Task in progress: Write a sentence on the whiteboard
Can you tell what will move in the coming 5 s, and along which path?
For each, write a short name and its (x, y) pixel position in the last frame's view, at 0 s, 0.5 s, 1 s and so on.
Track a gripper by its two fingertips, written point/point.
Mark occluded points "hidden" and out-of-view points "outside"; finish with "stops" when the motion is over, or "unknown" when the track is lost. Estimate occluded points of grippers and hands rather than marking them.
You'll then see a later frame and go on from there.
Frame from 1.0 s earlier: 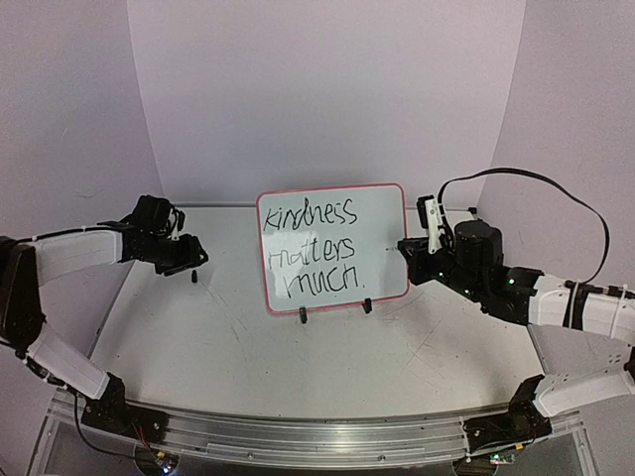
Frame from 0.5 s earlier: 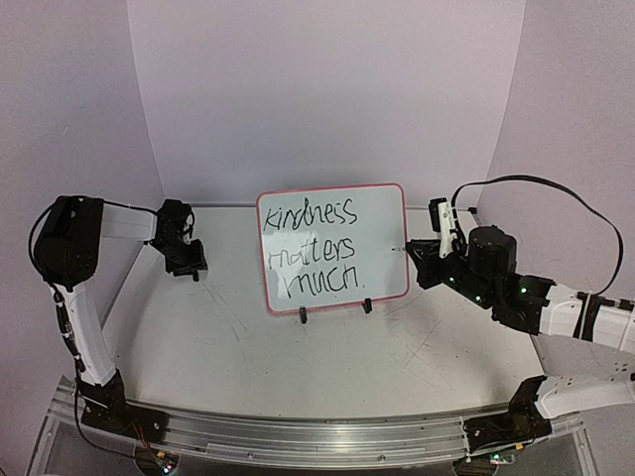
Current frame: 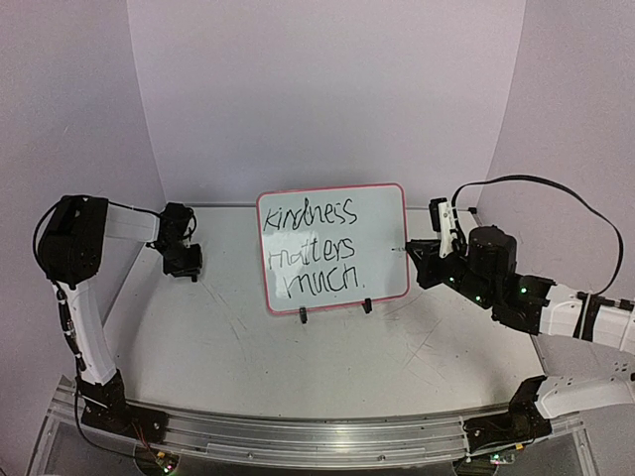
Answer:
black marker cap: (195, 277) (228, 278) (261, 279) (273, 281) (274, 282) (273, 282) stops
white whiteboard marker: (417, 249) (366, 248) (318, 248) (304, 262) (300, 264) (299, 264) (299, 264) (297, 264) (299, 263) (297, 262) (295, 267)
robot's left gripper: (191, 274)/(198, 273) (208, 270)/(211, 270) (259, 278)/(262, 281) (273, 280)/(274, 283) (273, 279)/(274, 283) (271, 280)/(272, 284) stops
robot's right gripper: (408, 245)/(411, 244) (383, 231)/(385, 230) (312, 243)/(314, 242) (299, 261)/(300, 260) (294, 261)/(296, 260) (292, 262)/(294, 261) (293, 261)/(295, 260) (292, 261)/(294, 260) (296, 260)/(298, 259) (292, 259)/(293, 258) (290, 264)/(292, 263)

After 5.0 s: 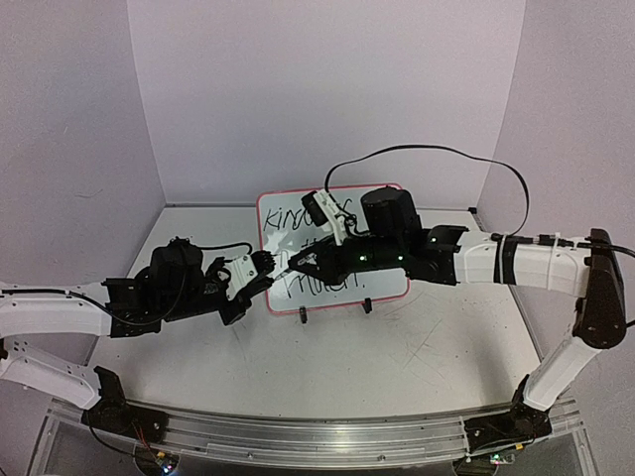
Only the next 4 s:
black marker cap: (269, 282) (267, 285) (263, 285) (280, 299) (307, 322) (335, 355) (362, 372) (366, 363) (366, 363)
white whiteboard marker: (296, 267) (288, 270) (281, 271) (296, 286) (321, 308) (349, 341) (376, 361) (382, 352) (383, 351)
robot's left gripper: (266, 280)/(268, 283) (266, 283)/(267, 287) (264, 284)/(265, 288) (270, 295)/(270, 295) (258, 252)/(266, 265) (272, 287)/(292, 309) (284, 289)/(303, 311) (260, 252)/(286, 275) (196, 148)/(244, 153)
robot's right gripper: (290, 264)/(292, 263) (280, 270)/(282, 269) (273, 274)/(274, 274) (270, 293)/(271, 292) (303, 305)/(304, 304) (352, 330)/(354, 331) (380, 352)/(384, 356) (393, 326)/(410, 345) (468, 181)/(503, 200)

